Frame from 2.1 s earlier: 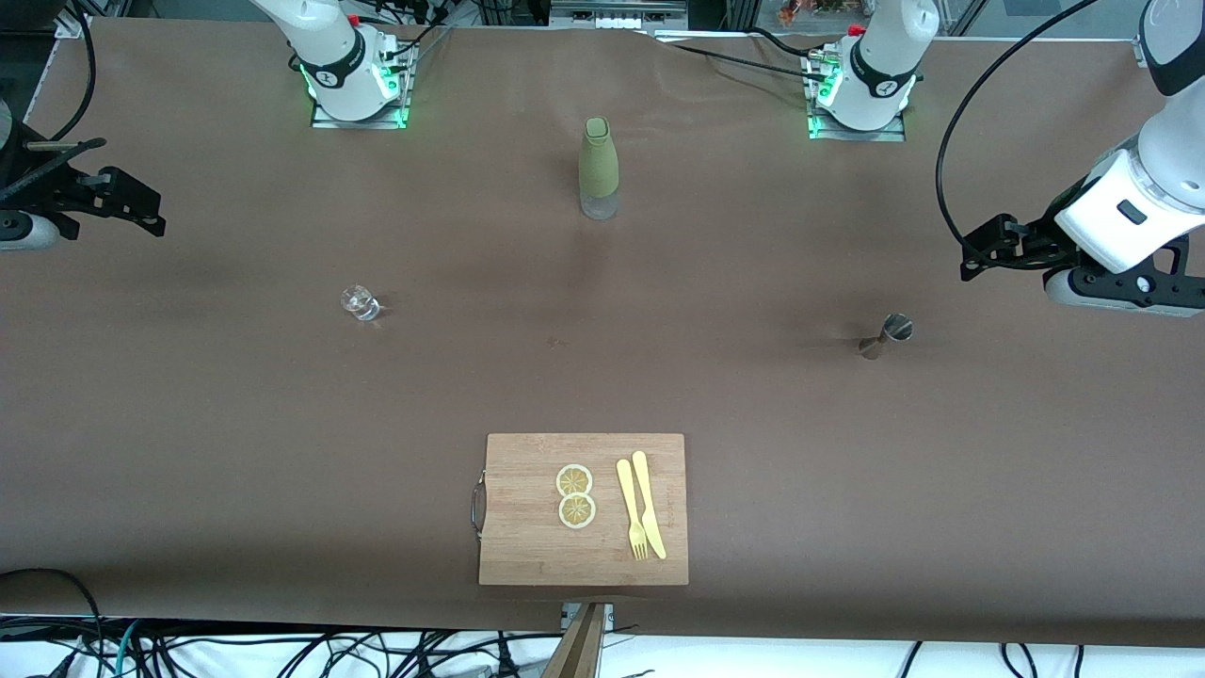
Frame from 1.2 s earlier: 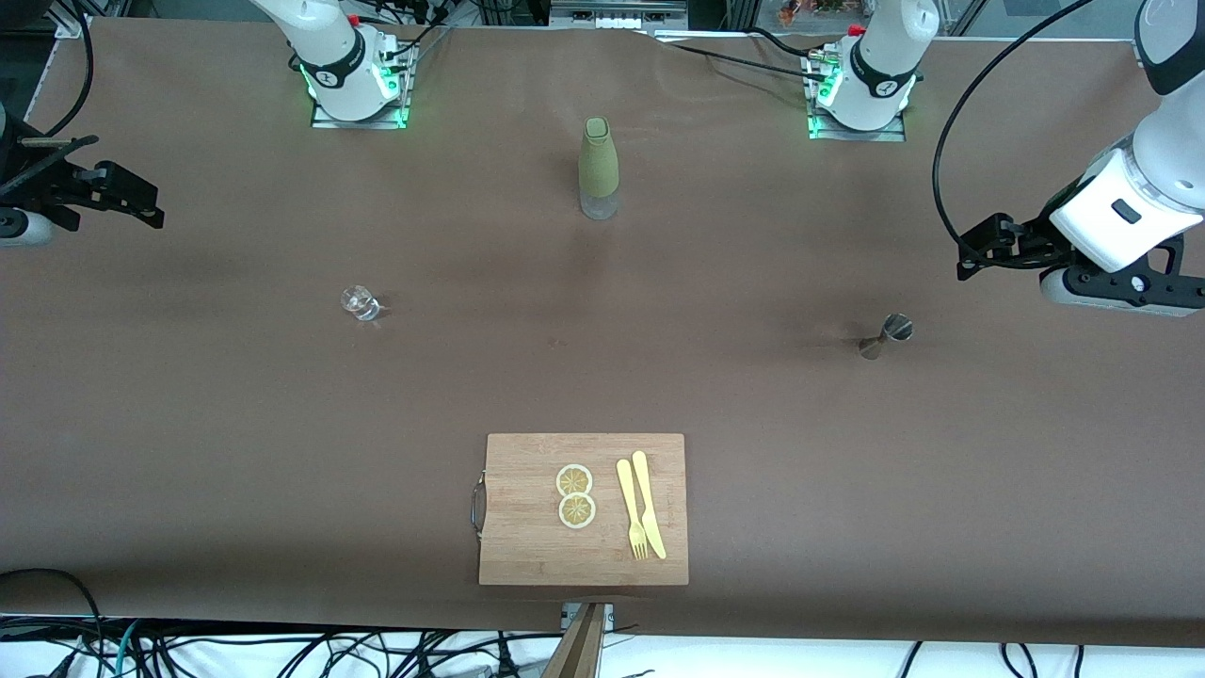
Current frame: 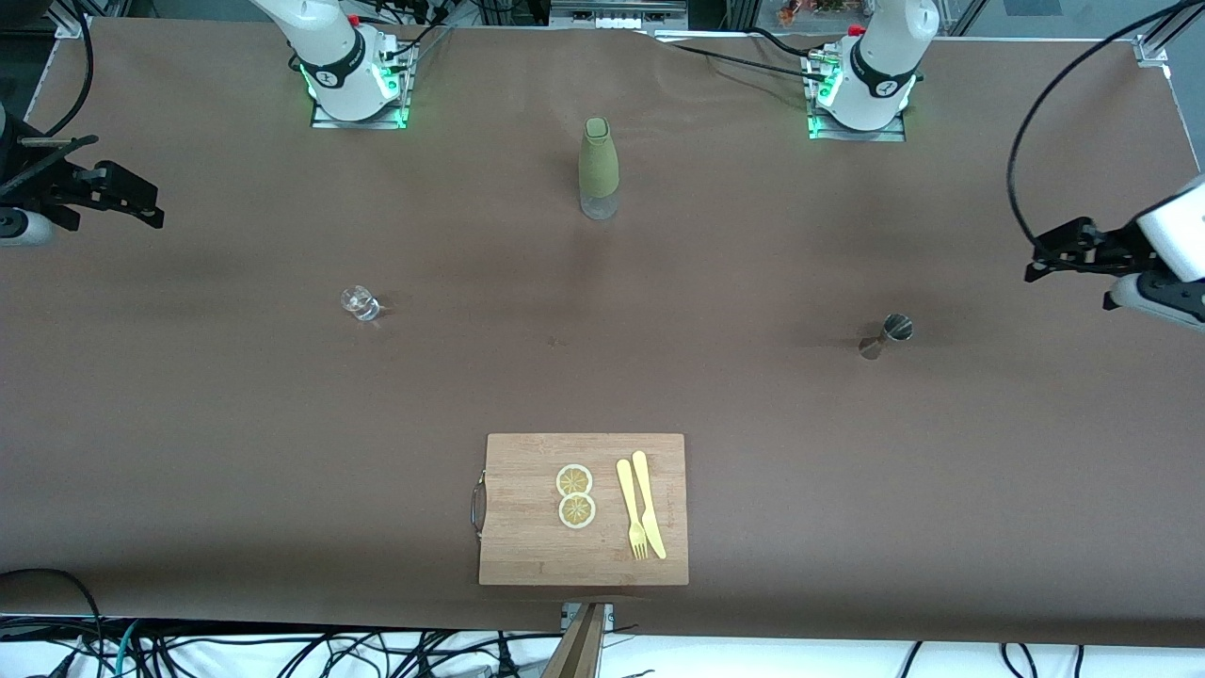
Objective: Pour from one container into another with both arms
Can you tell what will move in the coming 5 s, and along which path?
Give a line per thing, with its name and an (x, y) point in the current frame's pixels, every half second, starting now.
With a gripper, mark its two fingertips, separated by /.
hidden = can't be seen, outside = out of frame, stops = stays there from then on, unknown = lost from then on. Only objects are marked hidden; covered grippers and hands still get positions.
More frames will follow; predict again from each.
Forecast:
metal jigger: (887, 335) (887, 335) (887, 335) (887, 335) (887, 335) (887, 335) (887, 335) (887, 335) (887, 335) (885, 331) (855, 332)
robot's left gripper: (1030, 275)/(1102, 300) (1053, 267)/(1100, 312) (1033, 261)/(1054, 317) (985, 265)/(989, 322) (950, 274)/(950, 326) (918, 295)/(924, 344) (891, 307)/(898, 356) (873, 311)/(879, 358) (871, 314)/(876, 355) (869, 327)/(871, 340) (866, 331)/(868, 343)
robot's right gripper: (78, 223)/(156, 221) (79, 222)/(157, 220) (110, 233)/(182, 221) (123, 274)/(171, 231) (169, 298)/(199, 245) (228, 326)/(235, 270) (283, 337)/(279, 285) (318, 333)/(314, 286) (348, 332)/(345, 287) (369, 328)/(363, 283) (379, 324)/(372, 284)

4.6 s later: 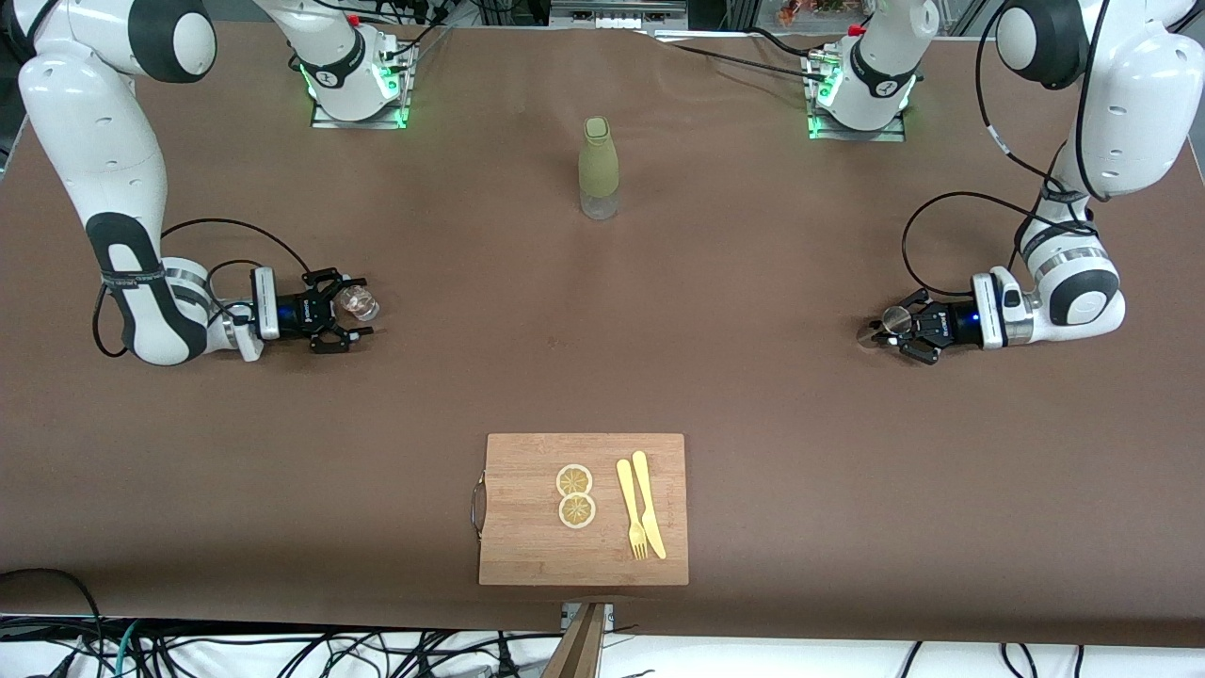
small clear glass: (361, 303) (357, 303) (353, 303) (354, 303) (364, 301) (390, 301) (429, 296) (474, 289) (494, 283) (503, 276) (511, 277)
metal jigger: (885, 330) (847, 333) (792, 335) (709, 334) (651, 325) (606, 308) (571, 299) (552, 299) stops
robot's left gripper: (870, 328)/(871, 339) (857, 334)/(859, 344) (775, 337)/(775, 348) (690, 334)/(690, 345) (641, 326)/(641, 337) (590, 308)/(590, 319) (559, 301)/(559, 312) (540, 300)/(540, 310) stops
robot's right gripper: (372, 327)/(365, 283) (379, 323)/(374, 284) (384, 309)/(381, 295) (384, 306)/(383, 299) (396, 302)/(394, 295) (425, 299)/(423, 292) (459, 297)/(457, 289) (512, 290)/(510, 281) (523, 288)/(522, 279) (529, 284)/(529, 275) (533, 292)/(533, 283)

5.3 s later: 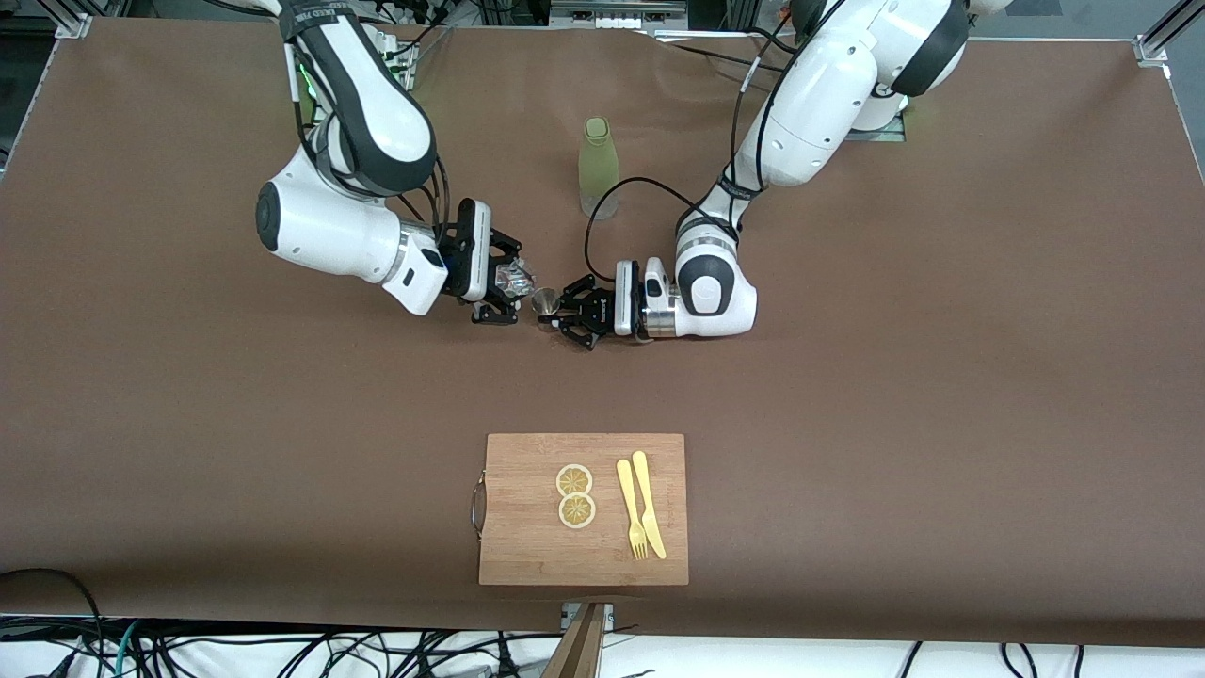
small clear glass: (516, 281) (521, 277) (522, 276) (523, 275) (525, 275) (527, 275) (527, 275) (527, 271) (527, 255) (495, 265) (459, 280)
metal jigger: (548, 307) (548, 307) (548, 307) (548, 307) (548, 307) (548, 307) (548, 307) (548, 307) (548, 307) (547, 309) (581, 317)
robot's right gripper: (533, 295)/(534, 286) (535, 294)/(536, 285) (532, 293)/(533, 285) (531, 295)/(532, 287) (532, 294)/(532, 286) (536, 293)/(536, 284) (535, 293)/(536, 285) (535, 292)/(536, 284) (538, 274)/(539, 265) (516, 277)/(517, 268) (481, 295)/(482, 286)

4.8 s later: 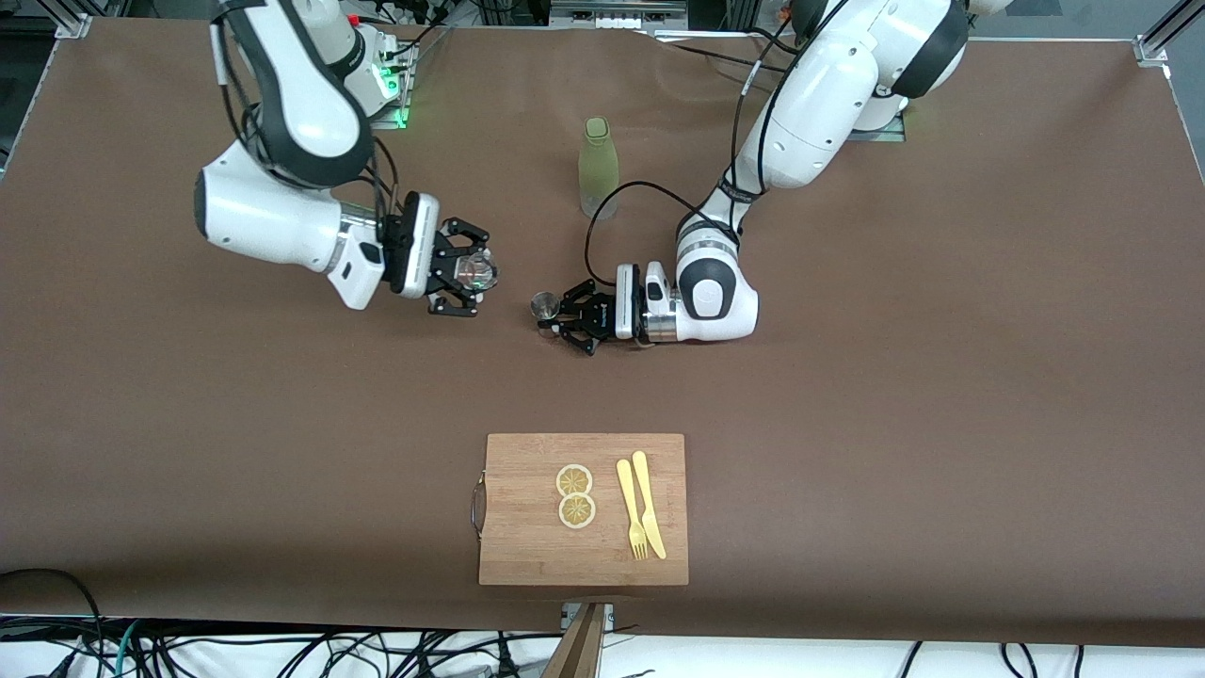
small clear glass: (476, 273) (441, 288) (405, 303) (370, 317) (367, 321) (366, 325) (366, 328) (369, 333) stops
metal jigger: (546, 311) (618, 324) (691, 337) (763, 349) (819, 341) (874, 332) (918, 324) stops
robot's left gripper: (538, 314)/(537, 325) (550, 325)/(549, 336) (641, 346)/(639, 357) (750, 347)/(748, 359) (852, 341)/(852, 352) (901, 328)/(902, 339) (904, 323)/(906, 334) (901, 322)/(902, 332) (897, 321)/(899, 332) (902, 314)/(906, 348) (938, 309)/(936, 356)
robot's right gripper: (500, 287)/(502, 278) (459, 299)/(460, 290) (392, 321)/(393, 312) (396, 329)/(397, 321) (392, 332)/(393, 324) (392, 332)/(393, 324) (398, 338)/(400, 331) (407, 346)/(408, 339) (393, 356)/(397, 329) (343, 360)/(350, 314) (282, 354)/(291, 304)

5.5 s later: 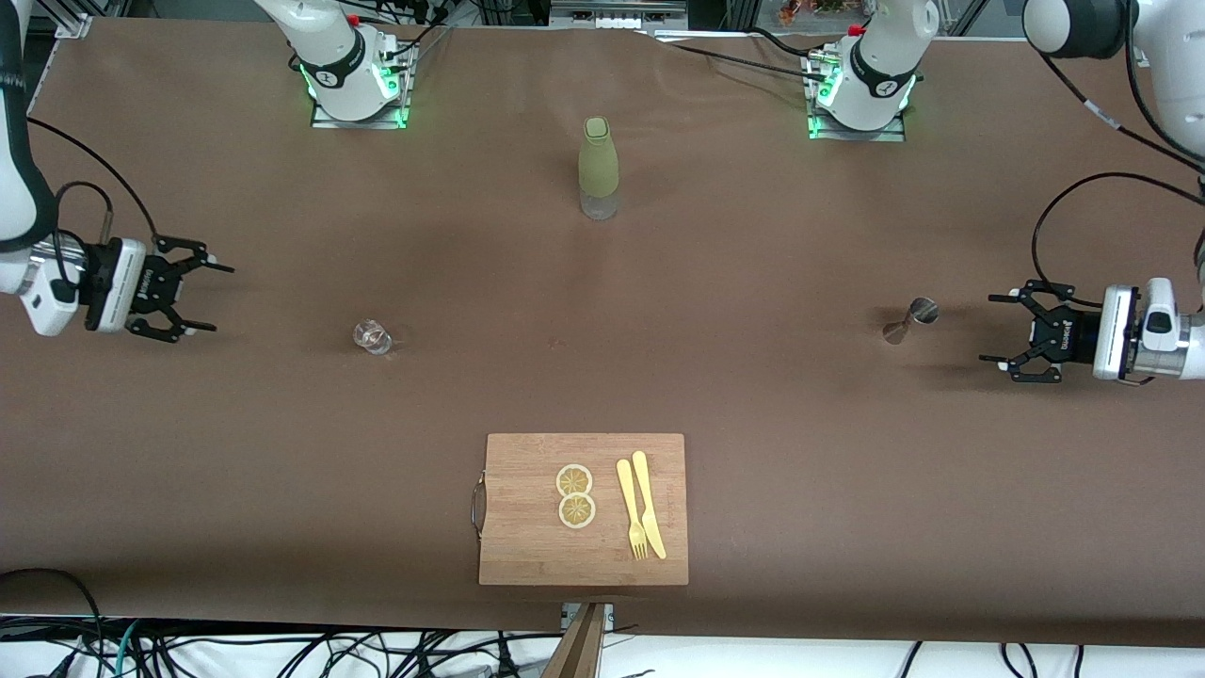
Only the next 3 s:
robot's left gripper: (987, 301)/(979, 356) (975, 288)/(971, 347) (924, 282)/(946, 334) (925, 265)/(976, 310) (992, 284)/(1065, 317) (974, 275)/(1050, 287) (969, 275)/(1045, 288)
robot's right gripper: (215, 327)/(231, 273) (172, 292)/(199, 241) (131, 261)/(175, 220) (96, 235)/(159, 206) (90, 220)/(160, 211) (69, 220)/(143, 213) (55, 212)/(129, 212)

